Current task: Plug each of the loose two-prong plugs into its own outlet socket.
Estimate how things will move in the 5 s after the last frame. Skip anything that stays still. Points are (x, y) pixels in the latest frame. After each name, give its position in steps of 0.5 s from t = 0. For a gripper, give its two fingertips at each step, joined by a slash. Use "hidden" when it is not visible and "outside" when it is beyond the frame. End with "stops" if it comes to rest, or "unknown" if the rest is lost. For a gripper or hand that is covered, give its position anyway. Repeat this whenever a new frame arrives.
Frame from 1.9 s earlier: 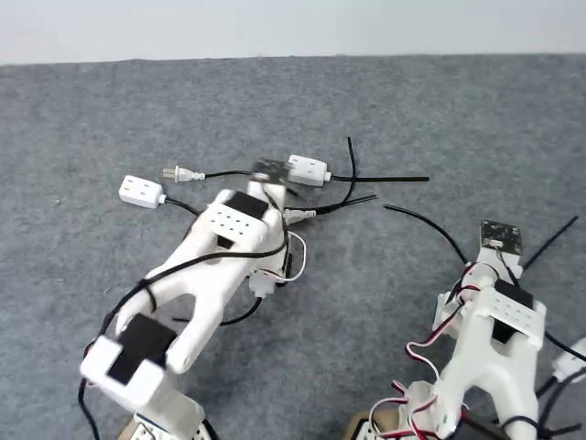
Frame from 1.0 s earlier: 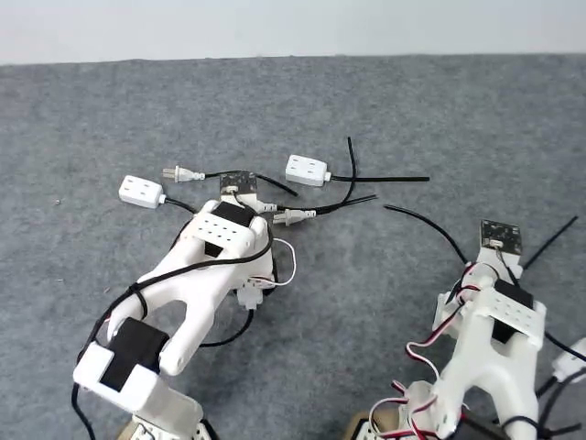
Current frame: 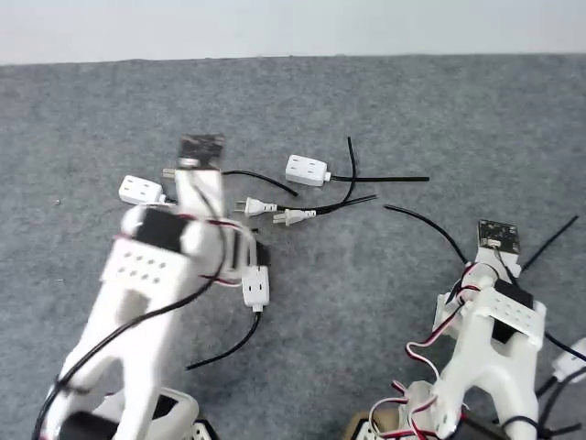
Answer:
white two-prong plug: (296, 216) (296, 216) (296, 216) (296, 214) (298, 214) (303, 215) (303, 215) (303, 215) (305, 217) (324, 215) (348, 238)
left gripper: (216, 269)/(265, 257) (150, 279)/(189, 259) (127, 286)/(152, 277) stops
right gripper: (457, 313)/(475, 317) (432, 258)/(454, 265) (385, 181)/(409, 186) (355, 185)/(381, 187) (358, 192)/(382, 194) (370, 192)/(389, 193) (375, 193)/(394, 196) (376, 197)/(389, 199) (381, 191)/(390, 192) (399, 177)/(407, 179) (420, 195)/(428, 195)

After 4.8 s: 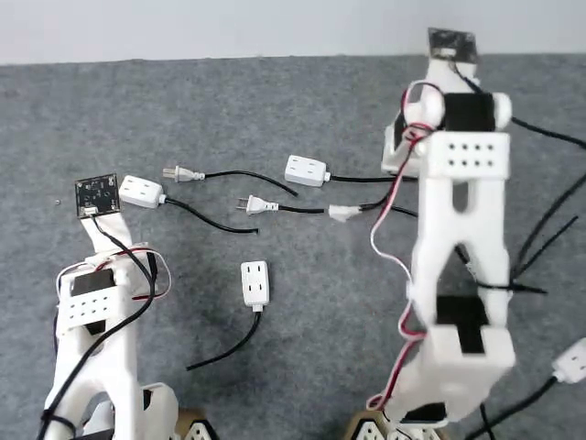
white two-prong plug: (343, 213) (354, 276) (356, 296) (352, 286) (348, 276) (346, 272) (345, 272) (339, 272) (329, 272) stops
right gripper: (417, 172)/(425, 174) (424, 229)/(433, 227) (415, 239)/(425, 236) (393, 218)/(405, 214) (371, 197)/(386, 193) (366, 207)/(388, 205) (356, 266)/(376, 266) (342, 272)/(363, 268) (330, 267)/(351, 266) (325, 260)/(347, 262) (324, 258)/(346, 262)

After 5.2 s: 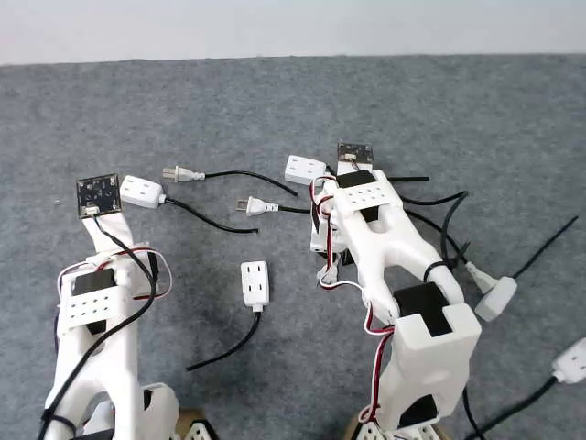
white two-prong plug: (329, 270) (329, 270) (333, 270) (334, 271) (347, 281) (366, 295) hidden (436, 298) (419, 310) stops
right gripper: (323, 258)/(346, 262) (323, 258)/(346, 262) (325, 258)/(345, 262) (326, 259)/(344, 262) (338, 271)/(355, 269) (385, 283)/(402, 276) (460, 269)/(476, 265) (428, 292)/(443, 285) (413, 298)/(433, 287) (425, 283)/(453, 274) (413, 304)/(439, 301)

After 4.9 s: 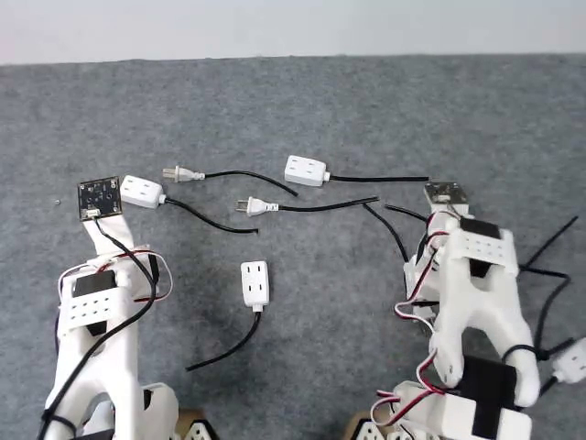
white two-prong plug: (420, 309) (420, 309) (420, 309) (419, 310) (417, 311) (414, 309) (407, 294) (404, 285) hidden hidden hidden
left gripper: (128, 288)/(153, 279) (129, 290)/(154, 281) (129, 290)/(154, 284) (129, 290)/(154, 285) (129, 290)/(154, 285) (129, 290)/(154, 286) (129, 292)/(154, 291) (143, 296)/(166, 298) (171, 299)/(188, 307) (182, 303)/(197, 315) (176, 304)/(193, 314)
right gripper: (413, 304)/(439, 302) (412, 300)/(439, 298) (410, 299)/(436, 296) (409, 302)/(432, 297) (407, 304)/(426, 297) (405, 302)/(421, 295) (399, 288)/(415, 281) (366, 285)/(381, 276) (307, 300)/(320, 288) (284, 310)/(298, 298) (279, 307)/(292, 295)

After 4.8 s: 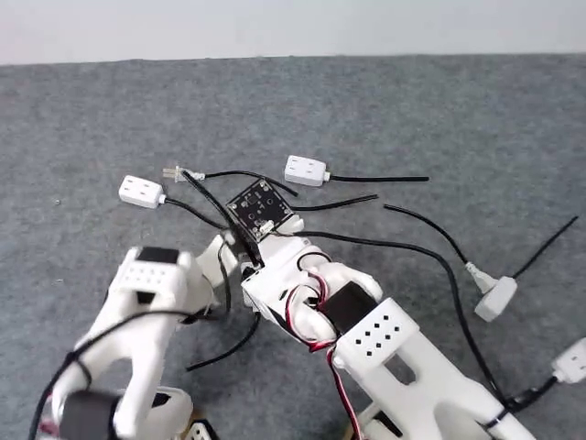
white outlet socket with curved cord: (255, 285) (255, 285) (255, 285) (257, 285) (257, 286) (257, 292) (267, 285) hidden hidden hidden (528, 322)
left gripper: (185, 307)/(200, 319) (163, 299)/(182, 307) (141, 291)/(165, 296) (135, 290)/(160, 293) (132, 290)/(157, 293) (127, 288)/(152, 290) stops
right gripper: (282, 311)/(296, 299) (273, 301)/(287, 290) (265, 291)/(279, 281) (259, 288)/(273, 279) (254, 289)/(268, 279) (247, 298)/(260, 288) (259, 284)/(272, 275) (400, 261)/(416, 260) (504, 286)/(520, 293) (523, 287)/(545, 300) (432, 241)/(463, 237)

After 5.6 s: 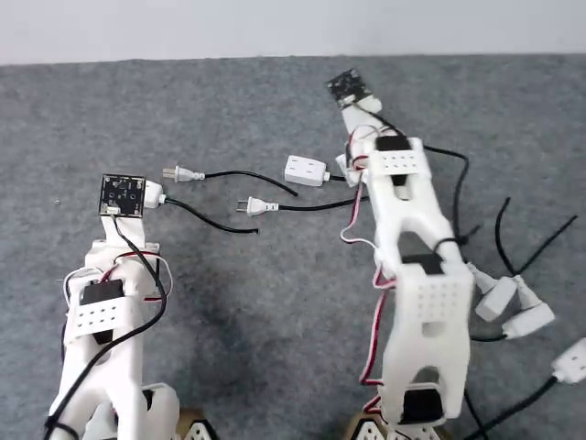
white outlet socket with straight cord: (307, 170) (298, 172) (296, 177) (296, 177) (296, 179) (293, 186) (294, 162) (296, 200) (287, 227) (274, 248) (266, 260)
left gripper: (127, 286)/(152, 288) (127, 284)/(152, 286) (127, 284)/(152, 286) (127, 284)/(152, 286) (127, 284)/(152, 286) (127, 284)/(152, 286) (127, 284)/(152, 286) (127, 284)/(152, 286) (157, 282)/(188, 277) (195, 280)/(232, 265) (230, 273)/(270, 252)
right gripper: (357, 188)/(390, 174) (325, 185)/(357, 166) (316, 200)/(342, 178) (313, 194)/(337, 173) (301, 202)/(319, 174) (299, 202)/(315, 178) (290, 177)/(314, 164) (285, 213)/(313, 208) (285, 234)/(315, 228) (286, 248)/(318, 238) (299, 254)/(336, 243)

